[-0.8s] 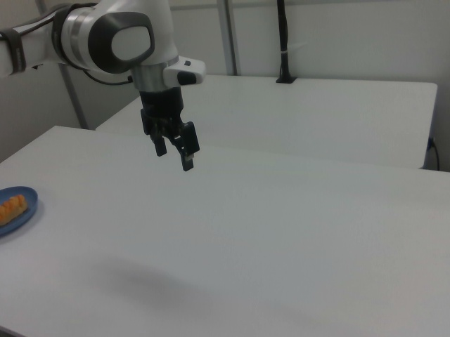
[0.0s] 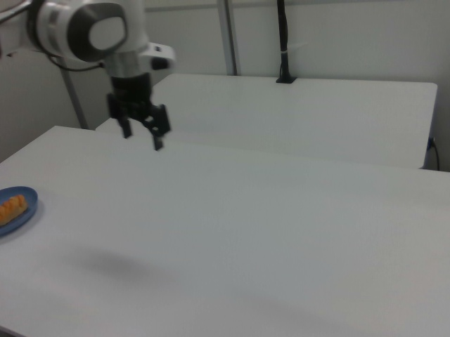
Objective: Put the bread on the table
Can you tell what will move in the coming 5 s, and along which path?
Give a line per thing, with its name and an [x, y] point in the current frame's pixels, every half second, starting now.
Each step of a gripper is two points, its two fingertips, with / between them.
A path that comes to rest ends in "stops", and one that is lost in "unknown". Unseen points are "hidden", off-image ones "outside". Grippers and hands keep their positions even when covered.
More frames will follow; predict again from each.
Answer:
golden bread roll: [10, 210] [10, 210] [10, 210] [10, 210] [10, 210] [11, 209] [48, 172] [86, 136] [145, 133] [255, 204] [303, 261]
gripper: [161, 149]/[132, 138] [82, 134]/[58, 124] [37, 160]/[17, 150] [20, 201]/[2, 192] [15, 213]/[1, 207] [11, 213]/[7, 212] outside [43, 121]/[40, 121] [147, 126]/[143, 126] [262, 207]/[258, 206] [331, 305]/[325, 303]

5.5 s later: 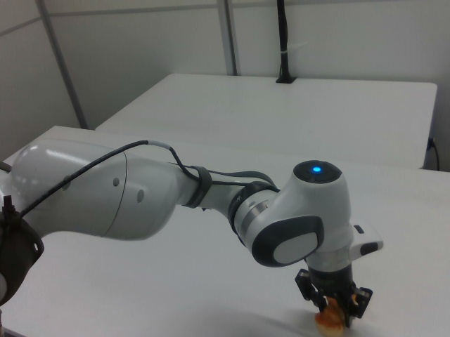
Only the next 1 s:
gripper: [350, 324]/[330, 317] [364, 323]/[321, 308] [339, 264]/[297, 250]

